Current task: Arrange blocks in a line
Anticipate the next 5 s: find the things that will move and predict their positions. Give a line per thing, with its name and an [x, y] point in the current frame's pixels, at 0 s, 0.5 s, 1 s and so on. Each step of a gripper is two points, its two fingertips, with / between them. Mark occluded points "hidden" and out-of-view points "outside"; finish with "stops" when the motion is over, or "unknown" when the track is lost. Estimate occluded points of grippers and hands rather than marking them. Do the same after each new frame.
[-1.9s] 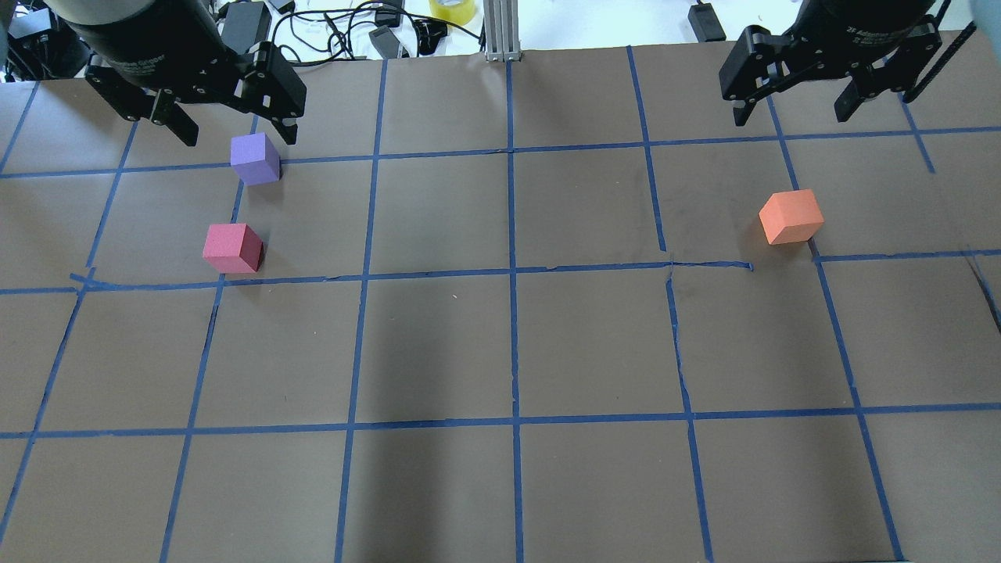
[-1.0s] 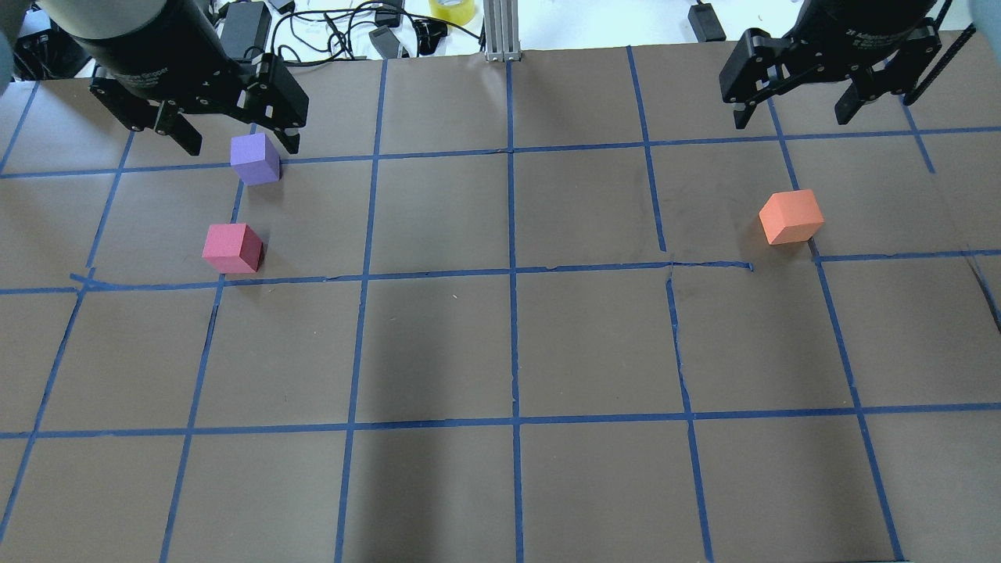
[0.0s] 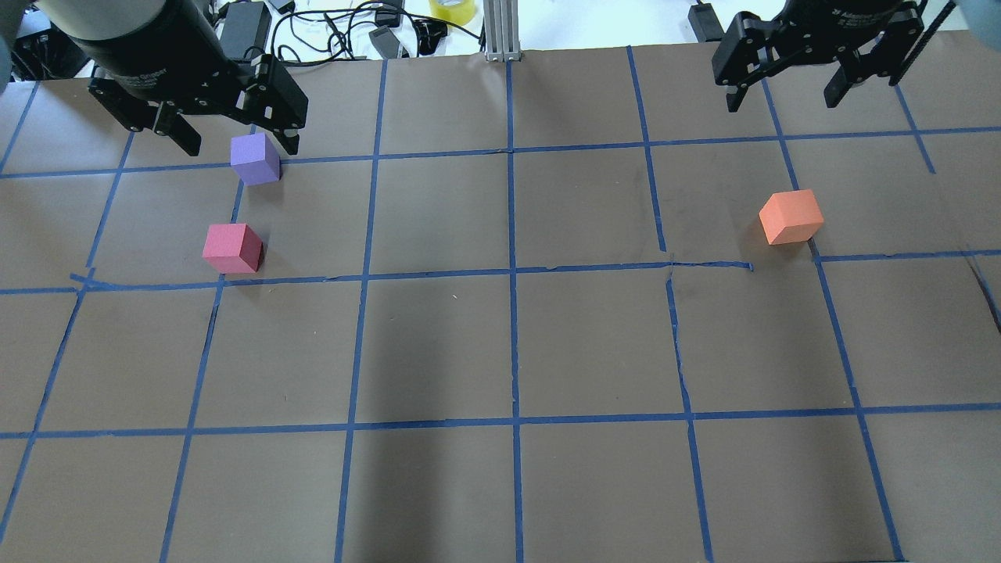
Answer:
orange block: [791, 217] [791, 217] [791, 217] [791, 217] [791, 217] [791, 217] [793, 217] [792, 213] [739, 189] [648, 178] [584, 196]
robot's right gripper: [735, 102]/[826, 98] [754, 65]/[841, 61] [795, 95]/[868, 86] [788, 146]/[846, 133] [786, 196]/[839, 184] [772, 207]/[822, 196] [772, 211]/[820, 201] [778, 210]/[810, 203] [727, 175]/[759, 168] [616, 171]/[649, 166] [518, 192]/[551, 191]

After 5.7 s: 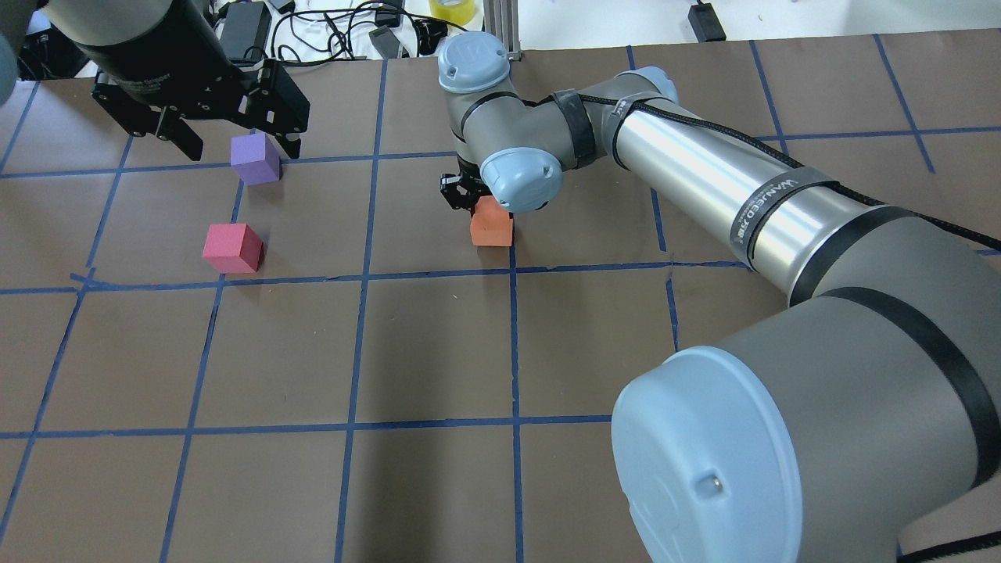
robot's left gripper: [203, 156]/[293, 153] [203, 156]/[293, 153] [203, 149]/[292, 146] [194, 136]/[281, 131] [193, 135]/[280, 129] [194, 136]/[280, 131] [204, 125]/[288, 120] [255, 137]/[328, 131] [348, 146]/[412, 141] [412, 175]/[468, 172] [447, 199]/[501, 195]
robot's right gripper: [479, 215]/[511, 213] [480, 221]/[512, 219] [480, 223]/[512, 221] [478, 222]/[510, 220] [477, 222]/[509, 220] [462, 219]/[513, 215] [471, 184]/[528, 180] [571, 127]/[647, 125] [668, 119]/[756, 117] [673, 127]/[761, 126] [672, 129]/[760, 127]

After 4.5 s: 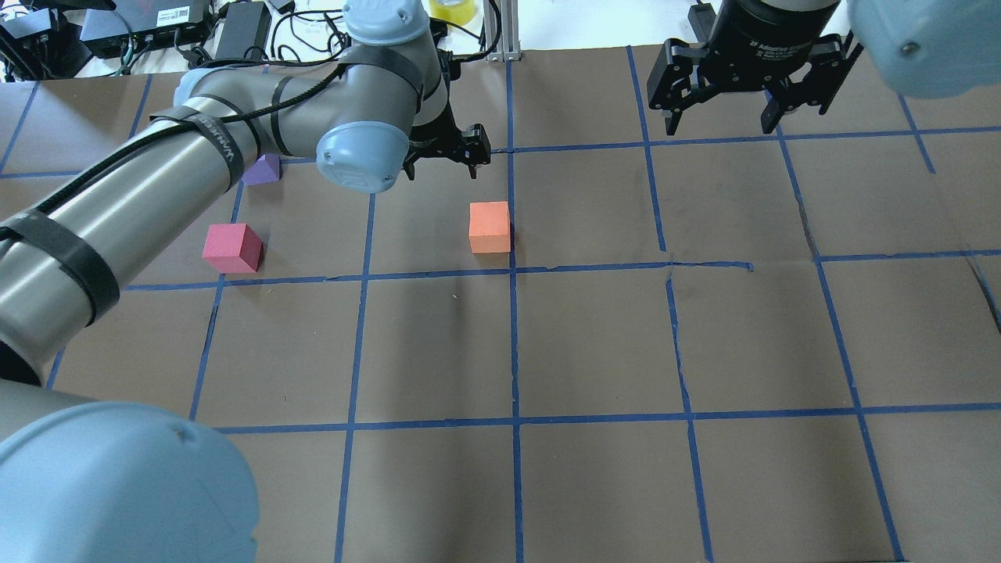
orange block: [490, 227] [490, 227] [489, 227] [487, 226] [466, 204] [409, 167] [329, 156] [281, 163] [248, 174] [240, 178] [240, 187]
robot's left gripper: [412, 175]/[468, 172] [447, 199]/[501, 195] [456, 215]/[508, 211] [460, 224]/[506, 219] [462, 200]/[494, 197] [394, 161]/[426, 159] [310, 148]/[342, 146] [255, 160]/[287, 159] [234, 169]/[265, 169] [226, 174]/[257, 174] [227, 185]/[257, 183]

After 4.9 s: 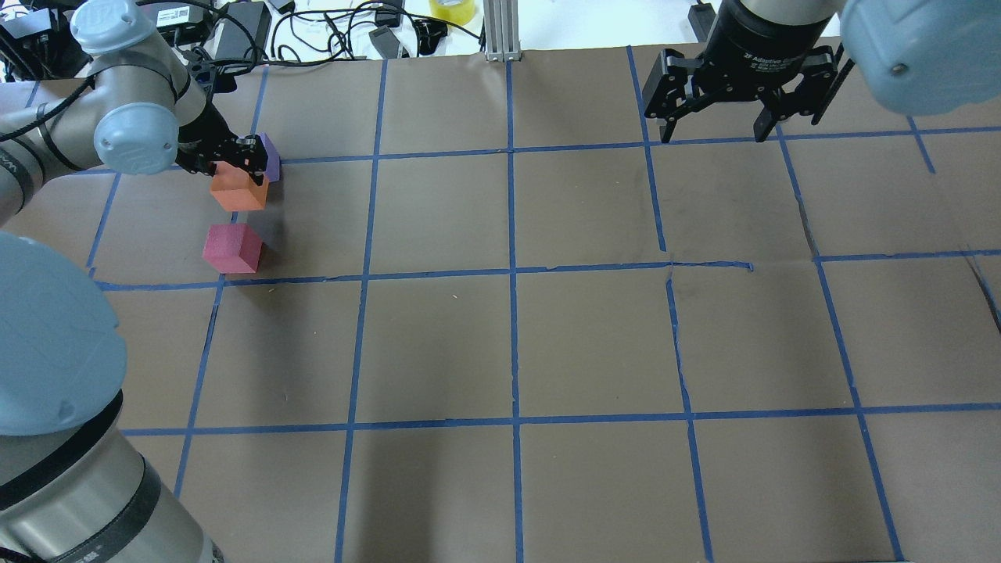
orange block: [239, 186] [241, 192] [242, 198] [243, 201] stops
robot's left gripper: [226, 183]/[257, 181] [228, 190]/[257, 189] [229, 198]/[259, 196] [229, 200]/[258, 199] [231, 203]/[260, 201] [226, 203]/[263, 201] [210, 189]/[258, 187] [205, 165]/[262, 164] [220, 150]/[288, 153] [231, 160]/[310, 164] [218, 166]/[301, 169]

